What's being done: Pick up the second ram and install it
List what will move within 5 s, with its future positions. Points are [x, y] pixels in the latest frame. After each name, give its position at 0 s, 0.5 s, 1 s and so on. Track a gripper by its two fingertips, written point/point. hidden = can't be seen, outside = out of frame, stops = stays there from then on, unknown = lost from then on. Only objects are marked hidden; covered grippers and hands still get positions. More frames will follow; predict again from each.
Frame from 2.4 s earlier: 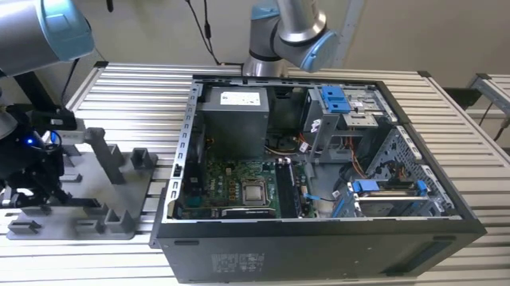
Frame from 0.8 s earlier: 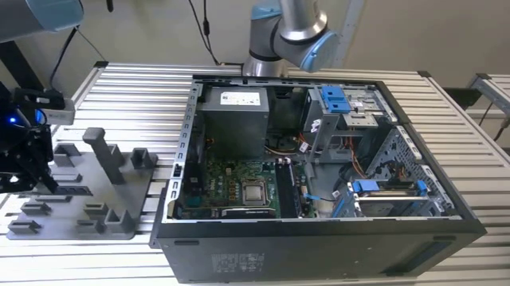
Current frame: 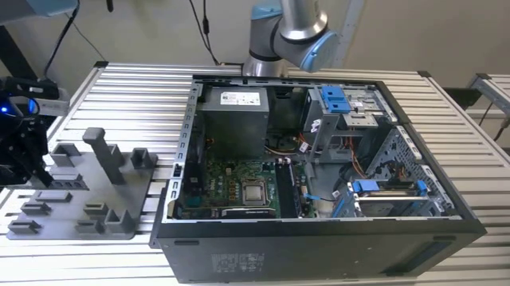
RAM stick with white label: [43, 185] [41, 183] [39, 180] [37, 178] [35, 175] [32, 172] [29, 169] [26, 166] [23, 162] [20, 159] [16, 155]
gripper: [47, 186]/[46, 188] [44, 183]/[43, 185] [42, 181]/[41, 183] [40, 179]/[39, 181] [38, 176]/[36, 178] [35, 173]/[34, 175] [32, 170]/[31, 172] [30, 167]/[28, 169] [28, 165]/[26, 167] [24, 161]/[22, 163] [19, 156]/[18, 158]

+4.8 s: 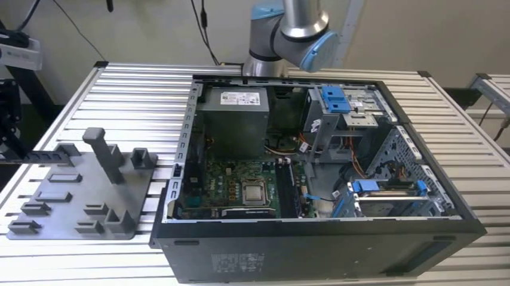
RAM stick with white label: [18, 157] [13, 152] [9, 148] [4, 143] [0, 138] [0, 132] [0, 127] stops
gripper: [21, 158]/[20, 160] [17, 153]/[15, 155] [12, 149]/[11, 151] [7, 143]/[6, 145] [3, 138]/[1, 140] outside outside outside outside [1, 129]/outside [7, 128]/[5, 130]

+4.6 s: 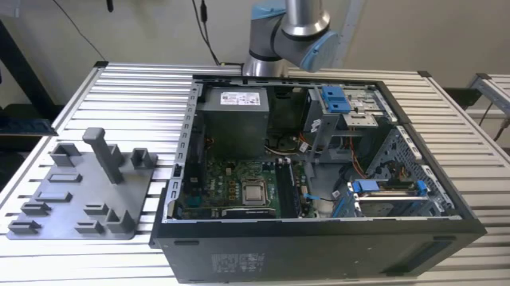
RAM stick with white label: [0, 126] [5, 126] [10, 126] [15, 126] [20, 126] [26, 126] [32, 126] [34, 126] [35, 126] stops
gripper: [2, 129]/[0, 131] [8, 128]/[6, 130] [14, 128]/[12, 130] [19, 128]/[17, 130] [24, 128]/[23, 130] [30, 128]/[29, 130] [37, 128]/[36, 130] [39, 128]/[37, 130] stops

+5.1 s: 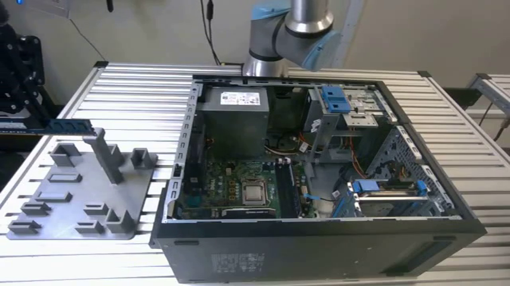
RAM stick with white label: [40, 126] [49, 126] [58, 126] [67, 126] [75, 126] [84, 126] [93, 126] [101, 126] [109, 126] [116, 126] [123, 126]
gripper: [43, 128]/[41, 130] [51, 128]/[50, 130] [63, 128]/[62, 130] [73, 128]/[71, 130] [81, 127]/[80, 129] [89, 127]/[88, 129] [97, 127]/[96, 129] [105, 127]/[104, 129] [113, 127]/[112, 129] [120, 127]/[120, 129] [127, 127]/[127, 129]

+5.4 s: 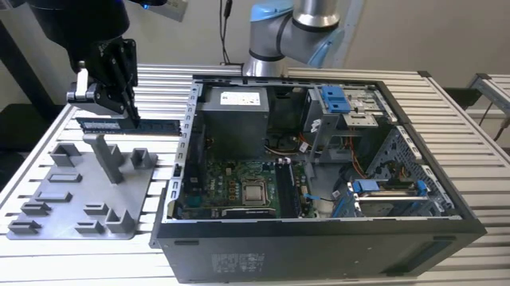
RAM stick with white label: [129, 126] [135, 126] [141, 126] [147, 126] [153, 126] [159, 126] [165, 126] [171, 126] [177, 126] [183, 126] [190, 126]
gripper: [133, 127]/[132, 129] [139, 127]/[139, 129] [146, 127]/[145, 129] [152, 127]/[151, 128] [158, 126]/[157, 128] [164, 126]/[163, 128] [169, 126]/[168, 128] [173, 126]/[173, 128] [178, 126]/[178, 128] [185, 126]/[184, 128] [193, 126]/[193, 128]

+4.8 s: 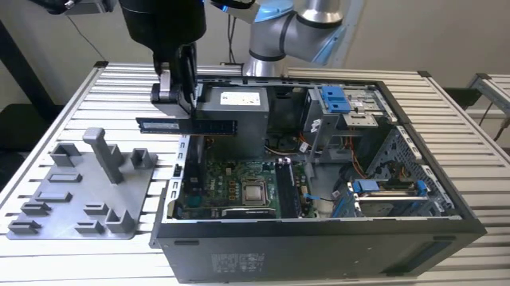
RAM stick with white label: [187, 126] [195, 126] [203, 126] [210, 126] [217, 126] [224, 126] [230, 126] [237, 126] [244, 126] [250, 126] [257, 126]
gripper: [190, 126]/[190, 128] [198, 126]/[198, 128] [206, 126]/[206, 128] [213, 126]/[213, 128] [220, 126]/[220, 127] [227, 125]/[227, 127] [233, 125]/[233, 127] [240, 125]/[240, 127] [246, 125]/[247, 127] [253, 125]/[253, 127] [259, 125]/[260, 127]

